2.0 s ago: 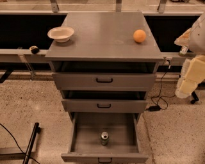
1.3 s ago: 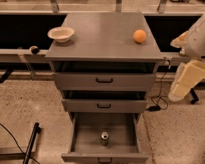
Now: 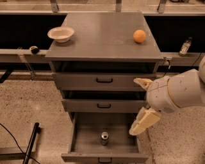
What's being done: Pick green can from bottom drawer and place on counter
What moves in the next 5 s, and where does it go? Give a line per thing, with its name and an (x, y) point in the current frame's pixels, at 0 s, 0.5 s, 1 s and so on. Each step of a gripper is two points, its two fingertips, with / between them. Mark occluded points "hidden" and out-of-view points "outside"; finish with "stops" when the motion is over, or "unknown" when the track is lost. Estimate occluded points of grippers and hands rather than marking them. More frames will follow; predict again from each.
robot gripper: (131, 133)/(134, 80) (121, 133)/(126, 87) (118, 131)/(124, 90) (108, 129)/(117, 92) (103, 129)/(112, 96) (105, 137)/(115, 106) (108, 142)/(116, 112) (107, 143)/(115, 115) (106, 144)/(114, 118) (105, 145)/(112, 120) (102, 146)/(108, 121)

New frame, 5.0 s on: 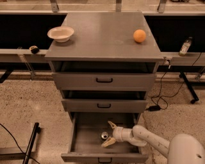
green can: (104, 138) (104, 138) (104, 138) (105, 138) (105, 136) (112, 127) (119, 118) (115, 119) (112, 117) (111, 111) (115, 100)
robot gripper: (102, 146)/(108, 121) (102, 147)/(109, 124) (102, 147)/(109, 125) (100, 143)/(106, 128) (100, 140)/(104, 130) (106, 131)/(111, 120) (113, 121)/(118, 111) (109, 123)/(113, 111) (105, 122)/(108, 109) (104, 117)/(106, 103) (108, 107)/(111, 92)

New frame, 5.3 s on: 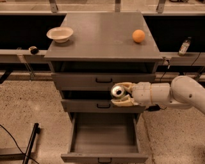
green can: (118, 93) (115, 83) (111, 73) (107, 54) (111, 44) (116, 38) (112, 33) (109, 37) (107, 38) (105, 39) (104, 39)
robot gripper: (111, 101)/(115, 85) (108, 91)/(112, 75) (105, 81)/(108, 65) (100, 59)/(105, 42) (103, 45)/(109, 33) (107, 36)/(113, 29) (104, 31)/(111, 24) (102, 35)/(108, 28) (99, 37)/(105, 29) (97, 40)/(105, 29) (100, 40)/(113, 22)

